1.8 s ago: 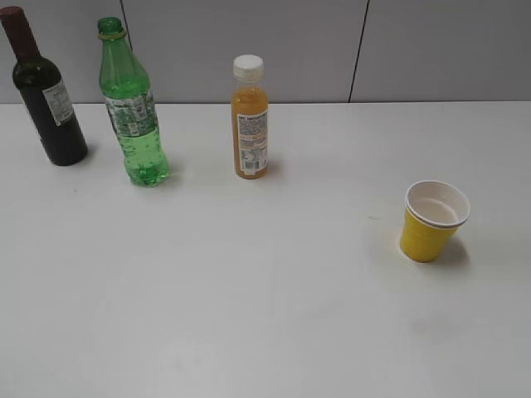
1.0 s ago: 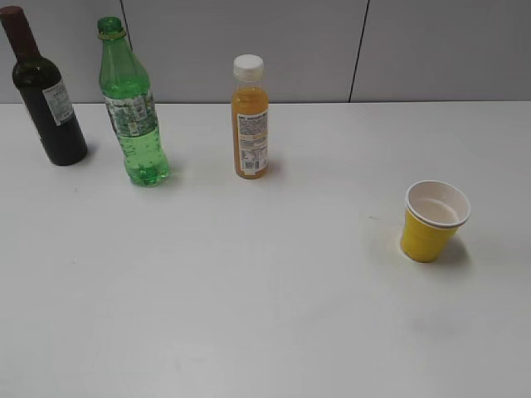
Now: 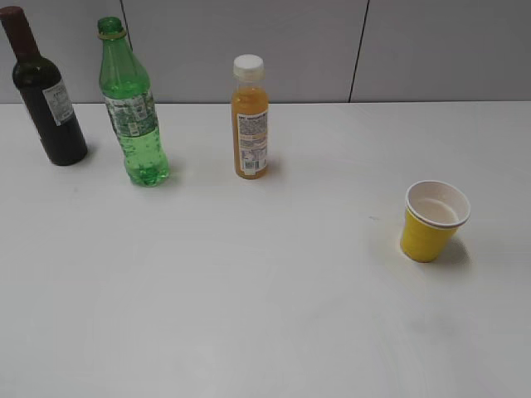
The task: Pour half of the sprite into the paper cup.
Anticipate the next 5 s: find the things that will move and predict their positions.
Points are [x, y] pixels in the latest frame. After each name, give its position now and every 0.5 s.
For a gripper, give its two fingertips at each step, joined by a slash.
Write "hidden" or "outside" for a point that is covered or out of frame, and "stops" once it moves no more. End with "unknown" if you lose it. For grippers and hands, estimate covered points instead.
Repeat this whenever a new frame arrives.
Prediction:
robot's right gripper: outside outside [493, 206]/outside [447, 220]/[504, 208] [439, 233]/[494, 225] [431, 279]/[482, 271] [415, 279]/[465, 272] [400, 256]/[447, 250] [392, 244]/[438, 239] [388, 237]/[431, 232] [396, 232]/[429, 231]

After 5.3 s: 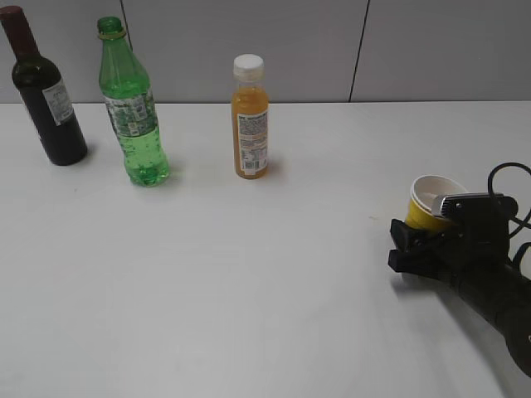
yellow paper cup: [436, 214] [410, 222] [350, 209] [283, 195] [248, 209] [236, 224] [229, 230] [228, 236] stops
robot's right gripper: [398, 232]/[428, 231] [381, 248]/[409, 239] [319, 230]/[342, 214] [253, 220]/[268, 196] [216, 249]/[226, 222] [215, 259]/[224, 232] [212, 266]/[219, 238] [211, 281]/[219, 238] [238, 281]/[246, 238] [287, 249]/[299, 209] [344, 171]/[377, 148]

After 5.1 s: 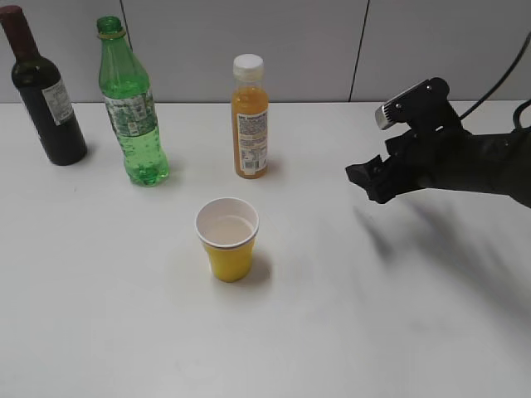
robot's right gripper: [356, 172]/[391, 151] [419, 147]/[463, 136] [449, 158]/[496, 155] [499, 214]/outside outside outside outside outside outside stops

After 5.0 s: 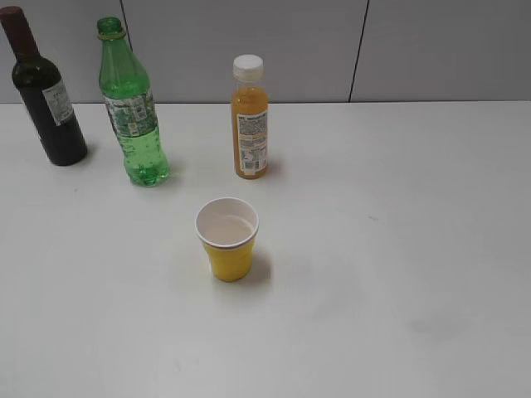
robot's left gripper: outside outside outside outside outside outside outside outside outside/[41, 75] [39, 93]/[85, 101] [67, 110]/[108, 117]

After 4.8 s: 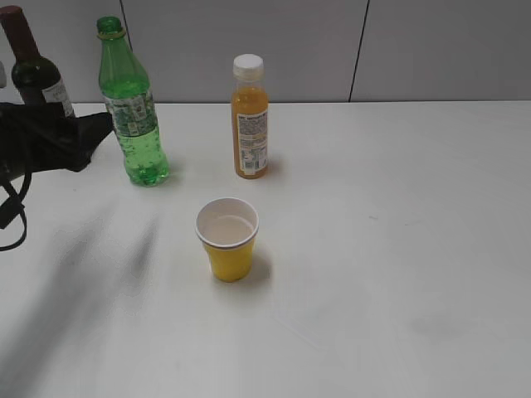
green Sprite bottle: [131, 106] [131, 106] [131, 106] [131, 106] [131, 106] [131, 106] [129, 104] [117, 105] [96, 107] [90, 126] [84, 145]
robot's left gripper: [59, 108]/[103, 117] [74, 124]/[120, 132] [86, 112]/[131, 120] [108, 104]/[151, 113] [123, 106]/[164, 115] [125, 103]/[166, 110] [133, 102]/[160, 107] [112, 102]/[142, 105] [79, 95]/[115, 100] [57, 115]/[99, 120] [64, 152]/[106, 163]

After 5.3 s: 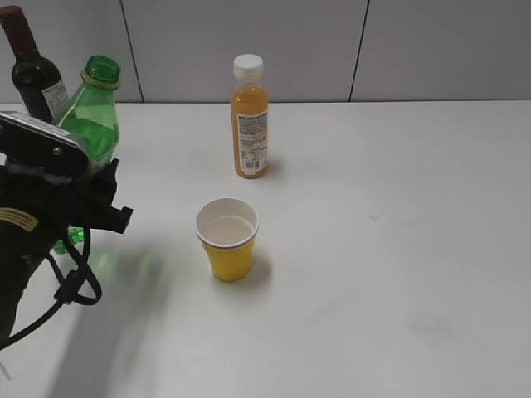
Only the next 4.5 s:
green Sprite bottle: [80, 156] [89, 168] [93, 168] [95, 165] [97, 169] [100, 179] [98, 184] [93, 186] [91, 187] [102, 178]
robot's left gripper: [65, 150]/[107, 165] [78, 149]/[117, 171] [89, 146]/[123, 171] [94, 145]/[123, 174] [93, 155]/[117, 186] [97, 155]/[119, 188] [94, 155]/[114, 189] [90, 156]/[107, 189] [92, 155]/[106, 189] [100, 146]/[114, 180]

